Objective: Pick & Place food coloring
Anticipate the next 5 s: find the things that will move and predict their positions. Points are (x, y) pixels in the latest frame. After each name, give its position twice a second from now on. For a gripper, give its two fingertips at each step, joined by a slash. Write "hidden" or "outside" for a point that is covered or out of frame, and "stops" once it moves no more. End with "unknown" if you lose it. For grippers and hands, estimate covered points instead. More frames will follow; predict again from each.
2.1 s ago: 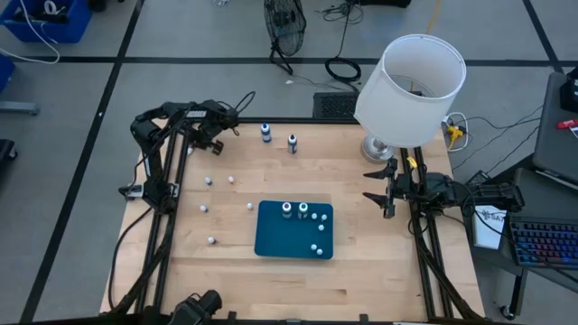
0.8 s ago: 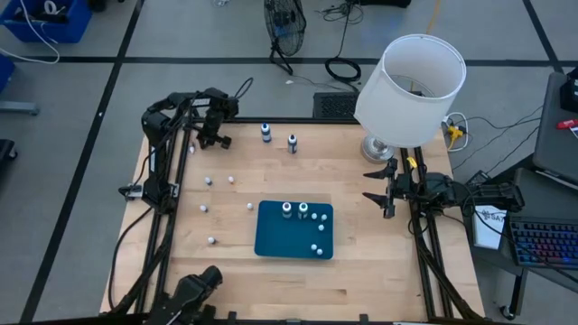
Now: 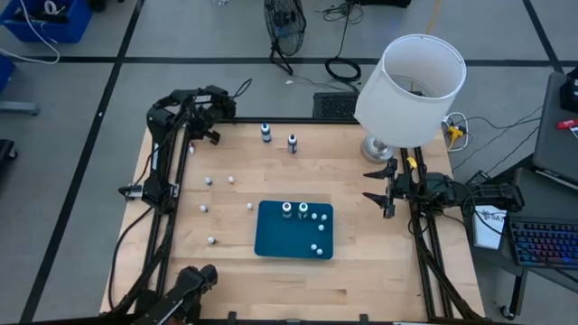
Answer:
small red food coloring bottle: (191, 150) (192, 153) (191, 161) hidden hidden hidden hidden hidden hidden hidden (269, 181)
robot's left gripper: (185, 140)/(185, 140) (188, 147)/(188, 147) (206, 149)/(206, 149) (190, 163)/(193, 164) (187, 166)/(200, 166) (191, 165)/(201, 164) (192, 167)/(200, 166) (191, 168)/(199, 168) (196, 165)/(199, 166) (221, 142)/(223, 144) (262, 166)/(263, 169)

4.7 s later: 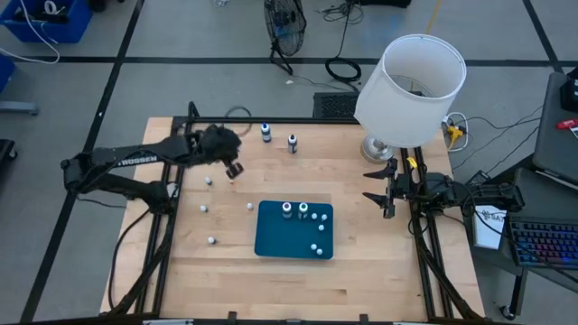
small red food coloring bottle: hidden (269, 181) (272, 183) (279, 184) (287, 183) (290, 183) (289, 183) (289, 183) (289, 183) (292, 186) hidden
robot's left gripper: (238, 148)/(240, 151) (270, 179)/(271, 182) (274, 180)/(274, 183) (275, 179)/(275, 183) (286, 179)/(286, 182) (288, 180)/(288, 183) (287, 180)/(287, 184) (285, 181)/(285, 184) (286, 182)/(285, 185) (288, 176)/(288, 184) (289, 177)/(287, 193)
robot's right gripper: (362, 191)/(364, 175) (366, 186)/(370, 168) (377, 176)/(375, 162) (348, 173)/(352, 159) (300, 190)/(304, 174) (295, 190)/(297, 175) (284, 191)/(286, 177) (285, 191)/(287, 177) (286, 185)/(287, 179) (289, 184)/(290, 182) (305, 200)/(305, 198)

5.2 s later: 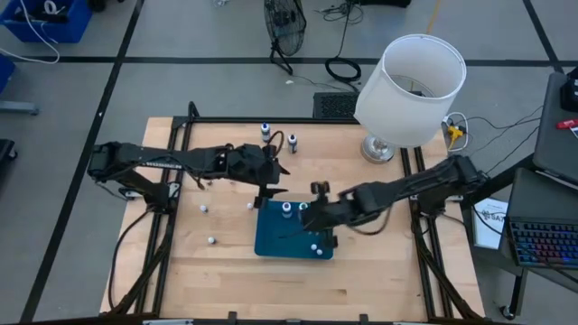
robot's left gripper: (290, 173)/(288, 189) (279, 163)/(280, 179) (279, 162)/(279, 178) (279, 163)/(279, 178) (277, 164)/(277, 180) (265, 163)/(267, 177) (250, 186)/(250, 200) (248, 194)/(249, 208) (248, 193)/(249, 207) (244, 193)/(245, 207) (245, 197)/(245, 211)
robot's right gripper: (308, 216)/(308, 213) (310, 238)/(310, 236) (311, 236)/(310, 234) (308, 240)/(307, 229) (311, 204)/(313, 192) (328, 178)/(332, 167) (335, 182)/(339, 171) (353, 182)/(357, 172) (364, 192)/(365, 182) stops

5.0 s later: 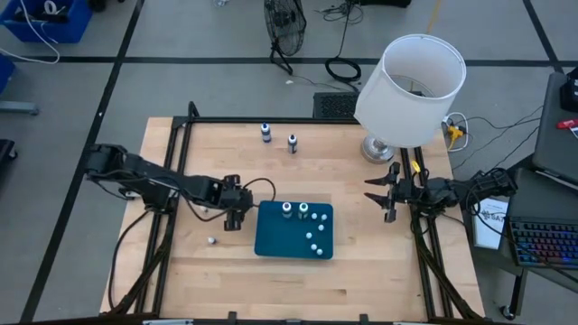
robot's left gripper: (245, 197)/(245, 211) (251, 197)/(251, 211) (252, 200)/(252, 214) (252, 201)/(252, 213) (253, 205)/(253, 209) (251, 200)/(251, 204) (273, 232)/(273, 236) (277, 248)/(276, 252) (279, 244)/(277, 257) (270, 224)/(268, 239) (218, 227)/(224, 239)

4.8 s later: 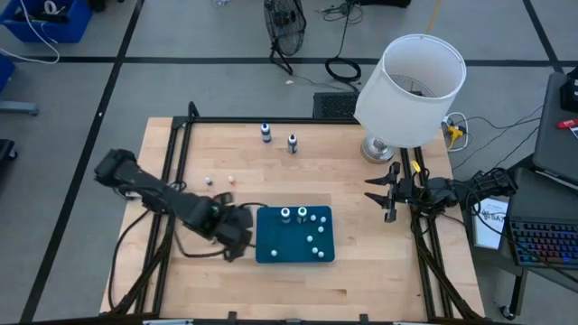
robot's left gripper: (239, 220)/(242, 234) (204, 229)/(213, 238) (210, 233)/(219, 242) (207, 237)/(216, 245) (209, 237)/(215, 243) (212, 240)/(215, 243) (249, 235)/(249, 239) (293, 235)/(293, 239) (293, 244)/(292, 248) (289, 247)/(288, 250) (291, 246)/(291, 254)

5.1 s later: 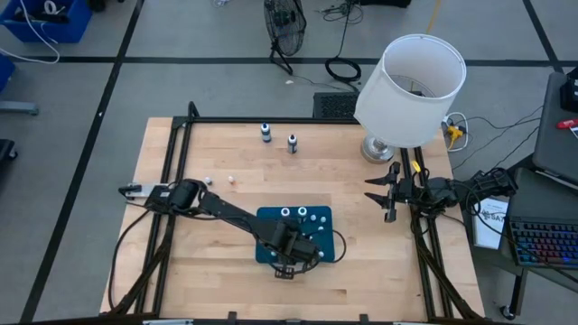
robot's left gripper: (293, 246)/(292, 254) (293, 246)/(291, 254) (274, 230)/(274, 239) (225, 205)/(230, 215) (201, 204)/(212, 213) (197, 204)/(208, 211) (199, 205)/(210, 212) (199, 204)/(210, 210) (196, 205)/(208, 211) stops

